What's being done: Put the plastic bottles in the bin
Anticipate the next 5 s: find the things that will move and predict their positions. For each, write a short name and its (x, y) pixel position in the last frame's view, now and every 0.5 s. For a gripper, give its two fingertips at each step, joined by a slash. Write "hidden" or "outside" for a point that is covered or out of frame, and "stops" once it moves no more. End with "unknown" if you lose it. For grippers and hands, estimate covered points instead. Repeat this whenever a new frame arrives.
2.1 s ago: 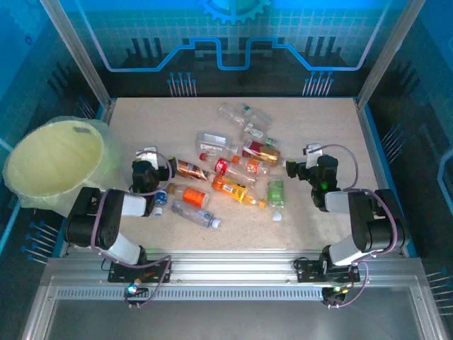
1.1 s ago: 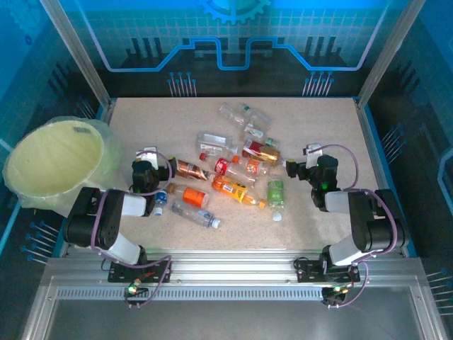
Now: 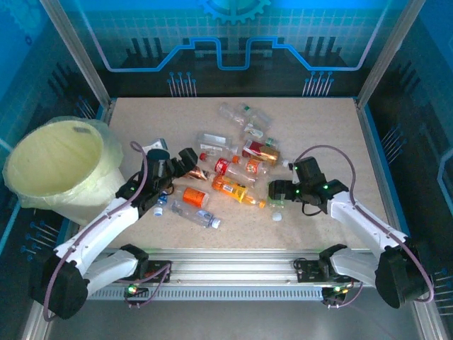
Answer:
green label bottle: (275, 196) (276, 196) (277, 193) (263, 184) (251, 185) (234, 177) (172, 136) (87, 118) (76, 134) (92, 134) (101, 147)
bin with yellow-green liner: (67, 169) (67, 169) (67, 169) (67, 169) (67, 169) (67, 169) (67, 169) (67, 169) (69, 169) (79, 166) (79, 166)
robot's left gripper: (171, 164)/(191, 153) (191, 177)/(208, 166) (208, 176)/(224, 167) (226, 179)/(241, 173) (238, 178)/(253, 174) (239, 176)/(247, 175) (154, 117)/(169, 113) (59, 112)/(77, 103) (60, 134)/(72, 120) (83, 138)/(90, 123) (82, 143)/(91, 122)
robot's right gripper: (273, 190)/(297, 191) (268, 201)/(289, 201) (273, 200)/(288, 200) (256, 188)/(269, 185) (243, 196)/(254, 189) (237, 198)/(249, 187) (249, 189)/(270, 177) (259, 187)/(283, 178) (265, 183)/(289, 177) (263, 184)/(287, 179) (260, 193)/(282, 187)

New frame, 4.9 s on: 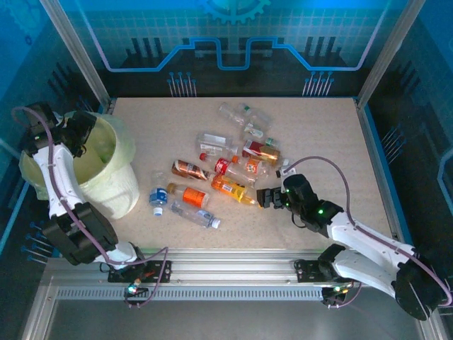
yellow-orange juice bottle: (236, 191) (236, 191) (236, 191) (235, 192) (229, 185) (224, 166) (206, 155) (187, 144) (169, 134) (76, 112) (62, 132)
robot's left gripper: (83, 142)/(92, 122) (75, 143)/(88, 118) (93, 137)/(113, 116) (168, 150)/(188, 137) (181, 160)/(201, 148) (199, 161)/(216, 150) (203, 153)/(217, 144) (206, 150)/(215, 145) (161, 121)/(175, 117) (56, 102)/(77, 94) (36, 126)/(54, 115)
robot's right gripper: (261, 190)/(285, 185) (251, 206)/(270, 194) (249, 209)/(263, 198) (250, 212)/(259, 204) (248, 206)/(253, 201) (232, 191)/(238, 188) (214, 189)/(218, 186) (210, 194)/(218, 186) (221, 184)/(238, 166) (226, 177)/(246, 161) (231, 176)/(251, 161)

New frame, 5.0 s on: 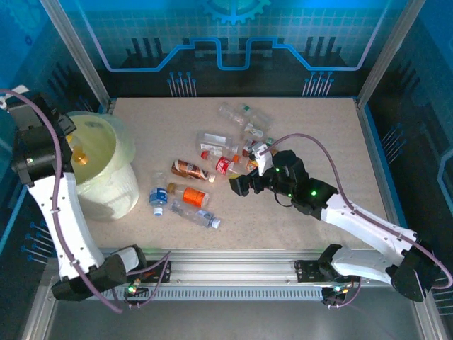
yellow-orange juice bottle: (62, 132) (84, 157) hidden hidden hidden hidden hidden hidden hidden hidden hidden
red label cola bottle: (230, 168) (230, 168) (230, 168) (230, 168) (229, 169) (225, 169) (222, 163) (218, 158) (213, 154) (199, 141) (157, 113)
robot's left gripper: (36, 125)/(53, 114) (69, 157)/(84, 144) (66, 161)/(87, 138) (111, 133)/(136, 118) (169, 134)/(187, 123) (180, 145)/(196, 132) (186, 155)/(203, 143) (205, 158)/(219, 147) (211, 154)/(219, 147) (195, 139)/(207, 132) (152, 108)/(167, 100)
robot's right gripper: (231, 176)/(251, 161) (232, 178)/(252, 163) (241, 167)/(264, 156) (260, 174)/(283, 170) (236, 184)/(252, 171) (237, 193)/(249, 181) (238, 188)/(249, 180) (223, 187)/(233, 181) (218, 185)/(228, 180) (231, 171)/(252, 160) (270, 158)/(294, 158)

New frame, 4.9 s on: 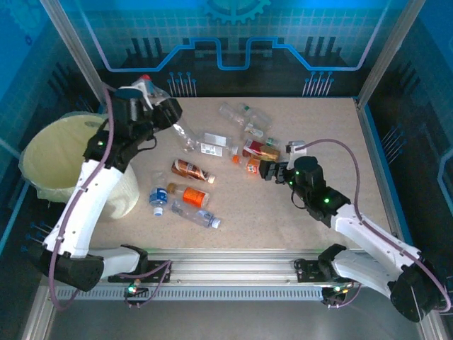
red label cola bottle: (171, 115) (105, 104) (63, 118) (46, 141) (56, 167) (64, 177) stops
blue label water bottle: (159, 193) (159, 193) (159, 193) (159, 193) (159, 193) (159, 193) (159, 193) (159, 193) (160, 189) (162, 182) (163, 176)
orange label bottle with gold cap: (189, 195) (189, 195) (189, 195) (189, 195) (189, 195) (189, 195) (189, 195) (189, 195) (191, 193) (194, 190) (197, 188)
robot's left gripper: (162, 112)/(177, 105) (93, 98)/(111, 89) (42, 118)/(63, 108) (28, 155)/(47, 141) (29, 157)/(50, 140) (78, 123)/(104, 107) (158, 159)/(187, 155) (149, 187)/(175, 181) (147, 185)/(168, 179) (153, 187)/(169, 182) (156, 174)/(170, 169)
robot's right gripper: (264, 160)/(289, 158) (275, 159)/(299, 160) (275, 163)/(299, 164) (275, 165)/(300, 167) (277, 167)/(301, 169) (278, 171)/(302, 173) (279, 172)/(303, 174) (280, 173)/(304, 175) (280, 174)/(304, 177) stops

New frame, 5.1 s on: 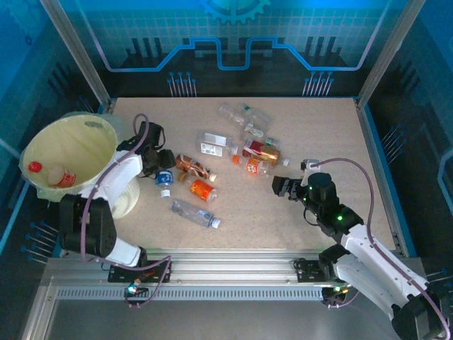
blue label water bottle: (163, 174) (162, 145) (140, 114) (92, 115) (77, 136) (91, 154) (93, 164) stops
robot's left gripper: (155, 169)/(170, 163) (164, 140)/(176, 134) (128, 99)/(144, 94) (67, 105)/(89, 97) (54, 134)/(73, 122) (72, 149)/(91, 135) (82, 145)/(104, 129) (110, 119)/(135, 105) (135, 119)/(154, 108) (139, 123)/(157, 112) (152, 129)/(169, 118)
robot's right gripper: (277, 177)/(300, 177) (255, 185)/(275, 177) (246, 181)/(267, 171) (247, 179)/(268, 169) (245, 178)/(266, 169) (243, 176)/(264, 167) (249, 174)/(272, 167) (264, 169)/(287, 166) (250, 171)/(268, 162) (245, 180)/(263, 170) (247, 182)/(259, 175)

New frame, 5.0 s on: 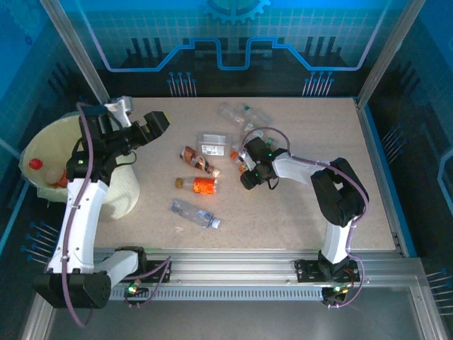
clear bottle with orange cap and label: (246, 168) (251, 162) (239, 159) (228, 155) (221, 154) (214, 152) (199, 144) (157, 128) (103, 130) (75, 134) (82, 140)
robot's left gripper: (151, 129)/(168, 118) (190, 137)/(207, 130) (213, 149)/(231, 147) (223, 153)/(239, 151) (228, 151)/(237, 149) (215, 148)/(226, 147) (197, 138)/(210, 138) (148, 115)/(166, 115) (72, 113)/(92, 108) (47, 135)/(59, 122) (60, 143)/(69, 115)
robot's right gripper: (247, 183)/(259, 175) (251, 177)/(262, 171) (236, 173)/(245, 169) (227, 172)/(234, 167) (224, 174)/(234, 166) (242, 164)/(263, 156) (257, 164)/(281, 158) (264, 159)/(288, 155) (264, 158)/(289, 155) (264, 161)/(288, 158) (265, 163)/(289, 160)

